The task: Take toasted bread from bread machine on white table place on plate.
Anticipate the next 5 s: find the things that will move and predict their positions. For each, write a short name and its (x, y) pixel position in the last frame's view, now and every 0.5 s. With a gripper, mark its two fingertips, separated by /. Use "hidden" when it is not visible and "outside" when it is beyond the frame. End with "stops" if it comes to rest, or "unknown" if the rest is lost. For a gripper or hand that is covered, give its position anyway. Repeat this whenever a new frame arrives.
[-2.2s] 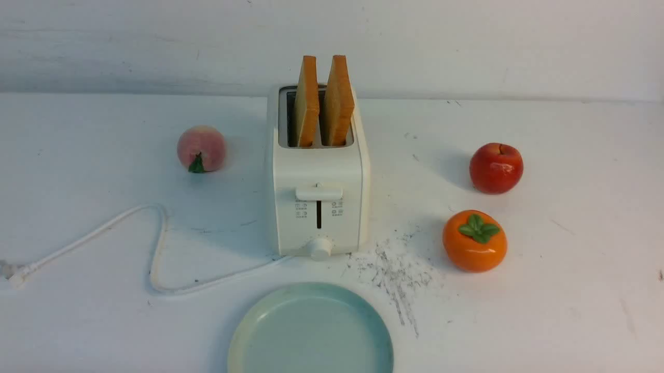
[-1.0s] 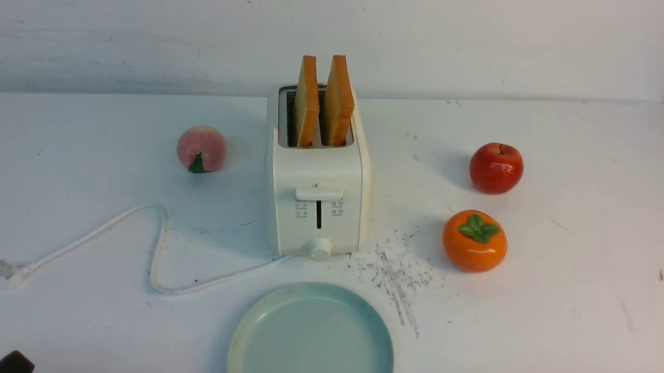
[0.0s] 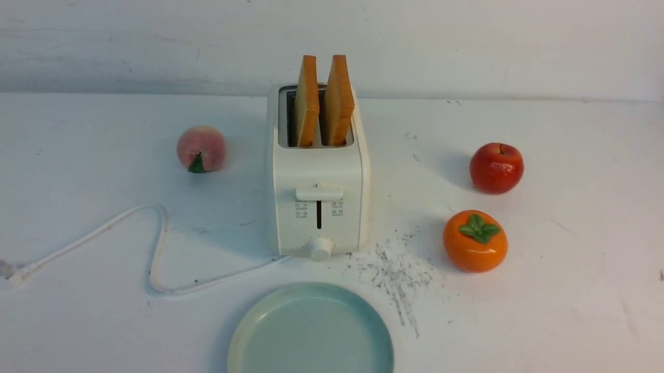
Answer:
toast slice: (307, 105) (307, 105) (307, 105) (307, 105) (307, 105) (307, 105) (310, 105) (291, 52) (289, 126) (293, 236) (305, 319)
robot's left gripper: outside (9, 212)/(9, 212) (168, 161)/(168, 161) (284, 90)/(284, 90) (294, 92)/(323, 86) (292, 97)/(325, 90) (320, 106)/(333, 106) (300, 42)/(304, 42) (223, 43)/(228, 44) (220, 241)/(224, 242) (290, 287)/(294, 287)

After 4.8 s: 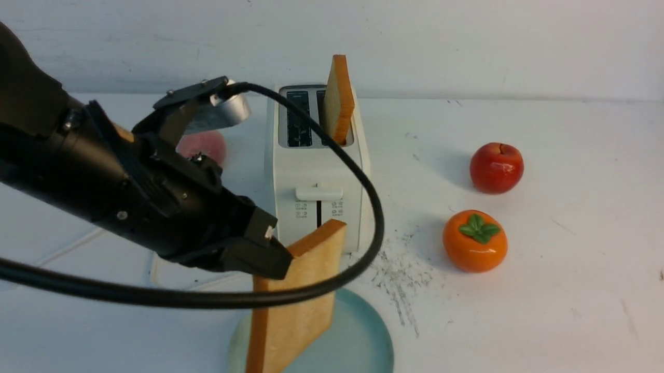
toast slice: (296, 303) (318, 334) (333, 328) (328, 326) (313, 331) (283, 333) (282, 320) stops
robot's left gripper: (275, 266)/(279, 266) (306, 303)/(309, 303) (328, 294)/(332, 294) (315, 297)/(319, 297) (305, 294)/(316, 295) (265, 288)/(300, 295) (255, 249)/(290, 256) (189, 165)/(189, 165) (50, 206)/(50, 206) outside outside
robot's right gripper: outside outside outside outside outside outside outside (630, 271)/(642, 273) (516, 137)/(517, 137) (406, 73)/(415, 74) (343, 69)/(376, 77)

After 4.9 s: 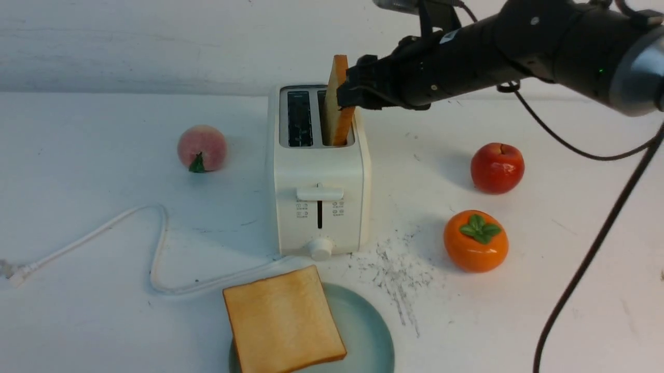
toast slice: (338, 104) (345, 59) (350, 65) (344, 240) (304, 271) (284, 294) (294, 304) (303, 313) stops
robot's right gripper: (347, 69)/(379, 74) (357, 70)/(361, 71) outside (363, 206)/(366, 206) (337, 231)/(340, 232) (317, 237)/(321, 238) (314, 250)/(335, 256) (339, 250)/(365, 247) (473, 172)/(476, 171) outside outside

